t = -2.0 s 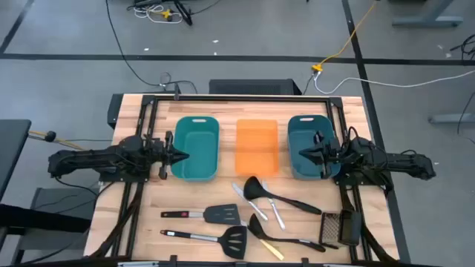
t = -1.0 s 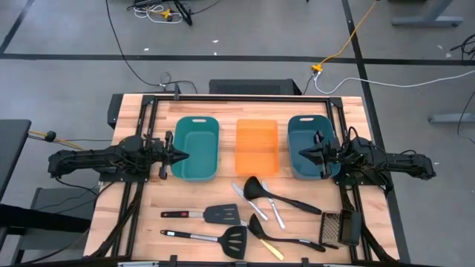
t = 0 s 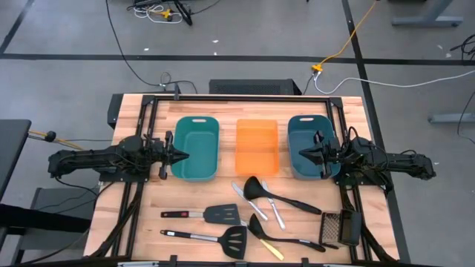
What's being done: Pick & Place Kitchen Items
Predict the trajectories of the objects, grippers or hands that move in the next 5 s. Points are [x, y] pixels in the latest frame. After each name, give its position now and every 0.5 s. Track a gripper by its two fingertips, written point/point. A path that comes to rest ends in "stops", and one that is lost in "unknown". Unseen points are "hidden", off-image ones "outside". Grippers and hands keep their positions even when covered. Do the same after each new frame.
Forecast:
robot's left gripper: [189, 156]/[189, 157] [189, 156]/[189, 157] [189, 155]/[189, 156] [188, 153]/[188, 154] [185, 147]/[185, 147] [184, 163]/[184, 163] [176, 194]/[176, 197] [178, 207]/[178, 221] [185, 207]/[184, 222] [184, 205]/[183, 218] [185, 214]/[183, 220]

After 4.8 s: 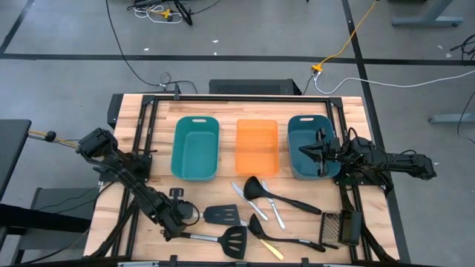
gray spatula with black and red handle: [203, 214] [205, 218] [199, 192] [189, 164] [179, 135] [178, 129] [184, 138] [188, 145] [191, 149] stops
robot's left gripper: [183, 212]/[183, 219] [185, 210]/[183, 216] [180, 178]/[179, 184] [157, 149]/[157, 155] [157, 118]/[157, 123] [159, 112]/[157, 115] [172, 122]/[168, 123] [179, 126]/[175, 128] [182, 131]/[178, 133] [184, 131]/[179, 134] [186, 122]/[178, 128]

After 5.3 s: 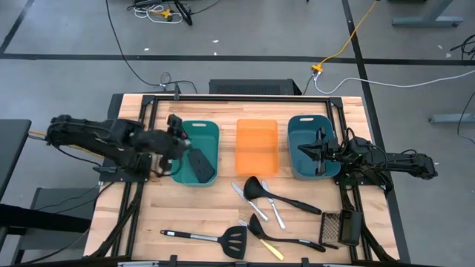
robot's left gripper: [192, 139]/[190, 147] [192, 155]/[192, 155] [189, 151]/[189, 151] stops
robot's right gripper: [298, 148]/[298, 147] [298, 148]/[298, 147] [298, 147]/[298, 146] [298, 147]/[298, 147] [298, 146]/[298, 145] [298, 145]/[298, 145] [301, 143]/[301, 142] [298, 142]/[298, 141] [288, 145]/[288, 144] [284, 148]/[284, 147] [268, 159]/[268, 158]

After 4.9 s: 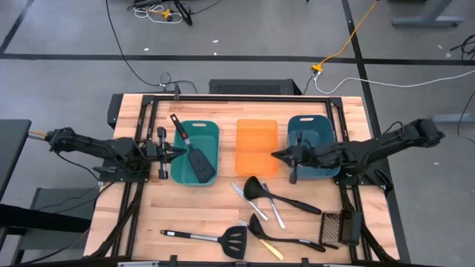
robot's right gripper: [271, 156]/[271, 155] [267, 165]/[267, 162] [265, 197]/[265, 194] [263, 199]/[263, 198] [257, 198]/[257, 198] [261, 207]/[261, 207] [279, 255]/[279, 255] [276, 265]/[281, 257] [276, 263]/[279, 257] [274, 258]/[278, 252] [272, 258]/[276, 252]

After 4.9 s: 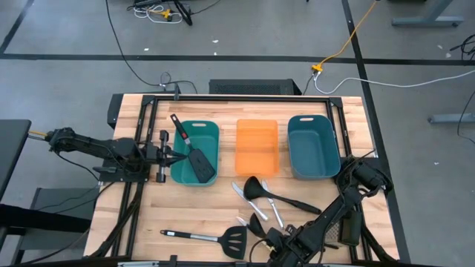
yellow-handled knife: [259, 237] [259, 237] [258, 236] [256, 235] [255, 238] [252, 239] [252, 235] [252, 231] [251, 219] [250, 203] [250, 187]
robot's right gripper: [273, 257]/[276, 251] [271, 261]/[274, 255] [271, 259]/[274, 253] [271, 258]/[274, 252] [272, 254]/[275, 249] [271, 254]/[273, 250] [267, 249]/[269, 245] [266, 249]/[268, 245] [262, 244]/[264, 240] [250, 236]/[252, 232] [249, 214]/[248, 208]

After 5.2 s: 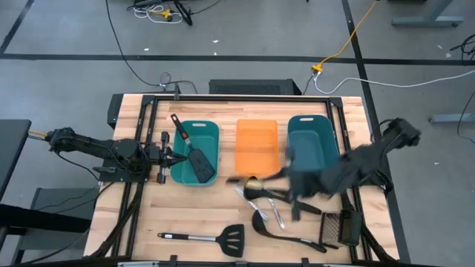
yellow-handled knife: [249, 180] [279, 157] [309, 134] [310, 123] [298, 116] [269, 116] [257, 130] [255, 135] [252, 139] [252, 142] [253, 144]
robot's right gripper: [264, 185]/[263, 178] [304, 144]/[304, 139] [305, 146]/[306, 142] [302, 147]/[303, 143] [297, 134]/[299, 131] [282, 133]/[285, 130] [270, 150]/[273, 148] [268, 159]/[271, 157] [264, 155]/[267, 153] [264, 157]/[266, 156] [262, 159]/[266, 157]

